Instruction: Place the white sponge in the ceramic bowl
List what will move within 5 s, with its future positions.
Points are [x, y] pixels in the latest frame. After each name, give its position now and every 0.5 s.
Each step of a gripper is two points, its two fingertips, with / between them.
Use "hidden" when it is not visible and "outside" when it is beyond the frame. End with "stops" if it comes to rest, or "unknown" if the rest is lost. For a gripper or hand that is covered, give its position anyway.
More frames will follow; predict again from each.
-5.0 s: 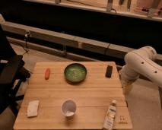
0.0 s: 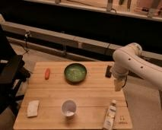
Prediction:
robot's right gripper: [117, 90]/[111, 73] [115, 90]/[110, 72] [114, 89]/[107, 72] [110, 88]/[103, 72] [105, 87]/[97, 71] [99, 87]/[88, 71] [95, 87]/[83, 72] [89, 86]/[75, 73] [86, 86]/[72, 75] [80, 86]/[65, 75] [76, 86]/[60, 76]

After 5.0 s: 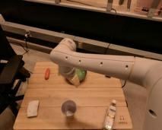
robot's right gripper: [76, 86]/[60, 76] [73, 86]/[57, 77] [68, 86]/[51, 79] [64, 87]/[47, 80] [63, 87]/[45, 81] [58, 88]/[40, 83] [54, 89]/[36, 85] [53, 89]/[34, 86] [50, 90]/[32, 88] [47, 91]/[29, 90] [45, 92]/[26, 91]

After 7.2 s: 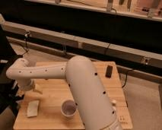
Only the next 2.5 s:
robot's right gripper: [41, 94]/[22, 97] [41, 98]/[21, 101] [42, 105]/[23, 106] [40, 110]/[28, 110] [35, 110]/[33, 110] [35, 109]/[33, 110]

